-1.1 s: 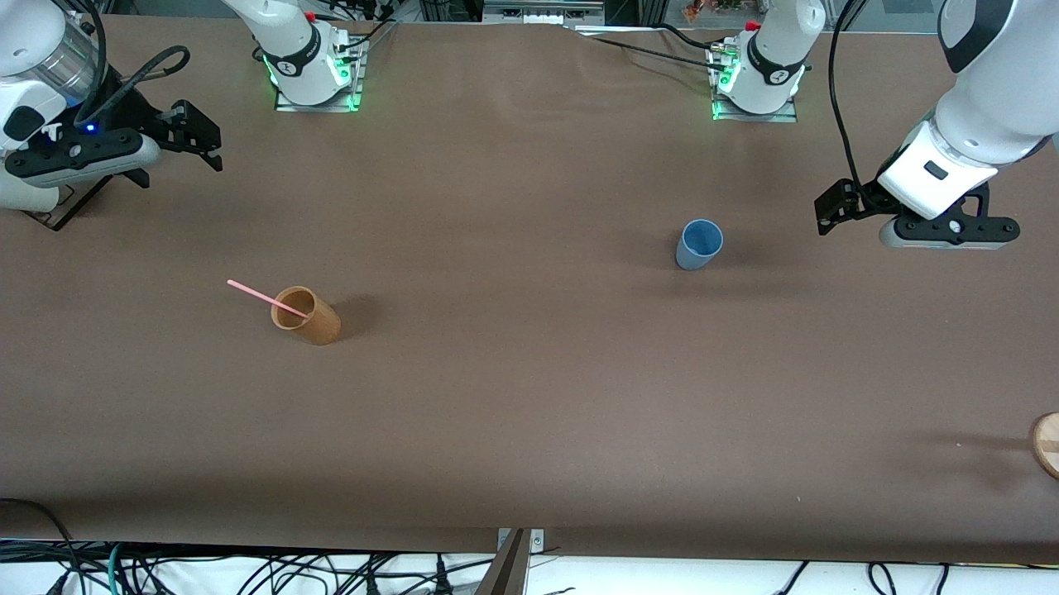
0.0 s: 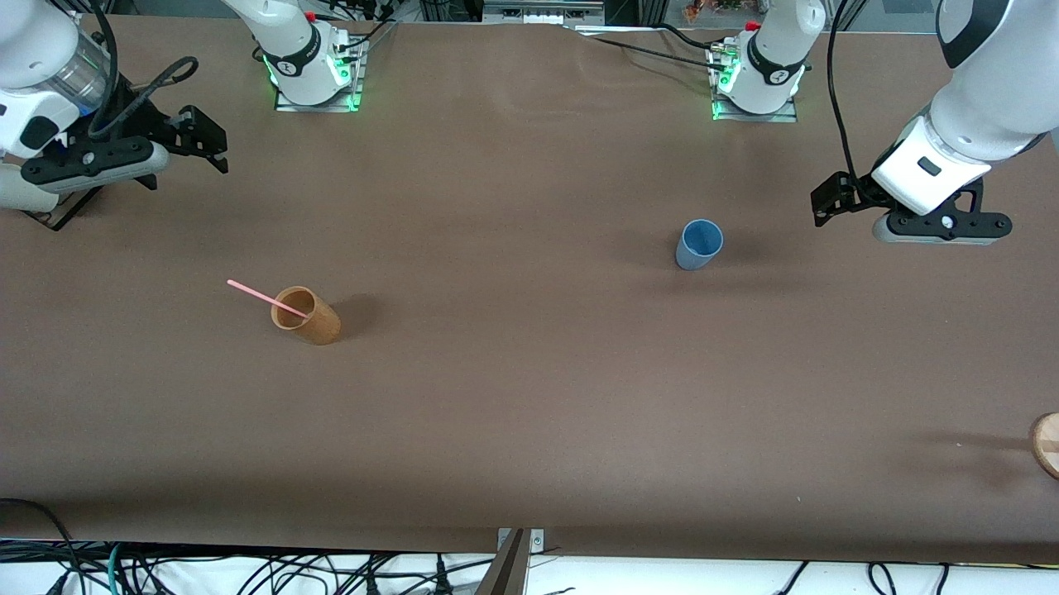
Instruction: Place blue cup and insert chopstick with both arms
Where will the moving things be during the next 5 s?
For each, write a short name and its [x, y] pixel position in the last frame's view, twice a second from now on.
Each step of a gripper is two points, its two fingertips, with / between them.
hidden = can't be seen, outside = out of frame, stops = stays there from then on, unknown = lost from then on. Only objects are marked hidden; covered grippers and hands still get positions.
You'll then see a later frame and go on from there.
blue cup: [698, 245] [698, 245] [698, 245] [698, 245] [698, 245] [693, 247] [688, 250] hidden hidden [563, 251] [563, 251]
pink chopstick: [271, 301] [271, 301] [271, 301] [271, 301] [271, 301] [271, 301] [268, 301] [262, 303] [256, 304] [261, 280] [337, 259]
robot's left gripper: [819, 220]/[883, 222] [808, 201]/[871, 204] [765, 213]/[822, 219] [712, 233]/[758, 245] [694, 245]/[733, 256] [706, 255]/[714, 257] [669, 261]/[671, 262] [569, 252]/[571, 252] [563, 262]/[575, 264] [579, 223]/[628, 226] [708, 240]/[769, 231]
robot's right gripper: [155, 183]/[220, 168] [171, 219]/[233, 201] [210, 270]/[253, 234] [237, 308]/[266, 265] [251, 319]/[273, 276] [249, 318]/[269, 278] [259, 305]/[264, 296] [257, 305]/[260, 301] [218, 293]/[221, 289] [209, 260]/[212, 255] [300, 240]/[304, 236]

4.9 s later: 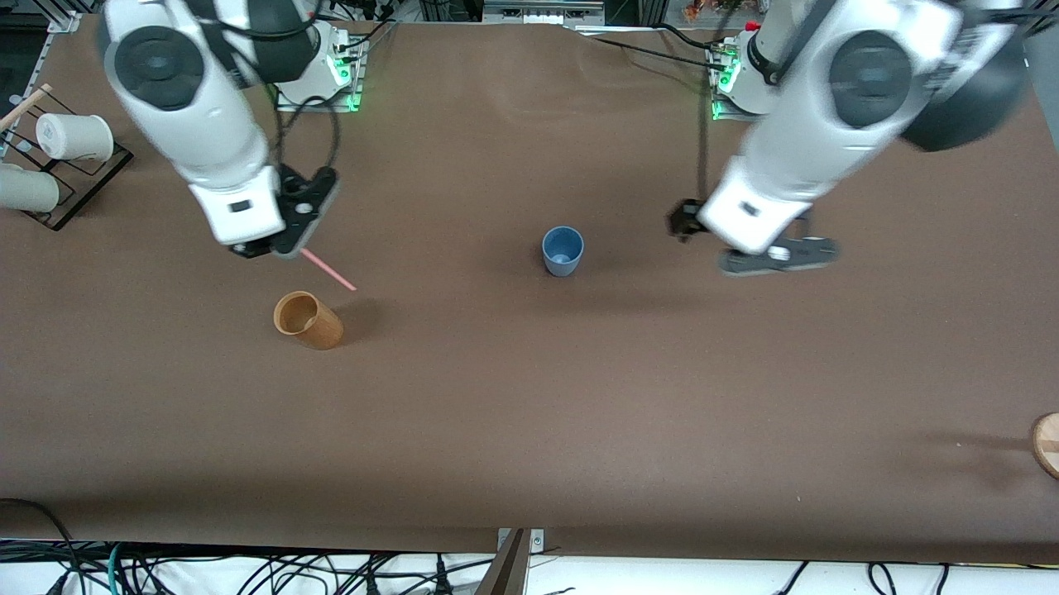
pink chopstick: [319, 263] [438, 238] [520, 199] [545, 197] [555, 206] [551, 223] stops
robot's left gripper: [682, 234]/[744, 228] [834, 226]/[899, 224] [832, 214]/[896, 217] [811, 206]/[877, 212] stops
robot's right gripper: [282, 243]/[285, 239] [407, 214]/[410, 210] [503, 173]/[506, 170] [531, 171]/[534, 168] [539, 184]/[543, 181] [538, 196]/[547, 189] [529, 209]/[560, 185] [392, 247]/[449, 223] [201, 227]/[270, 206] [174, 208]/[242, 188] [161, 208]/[230, 188]

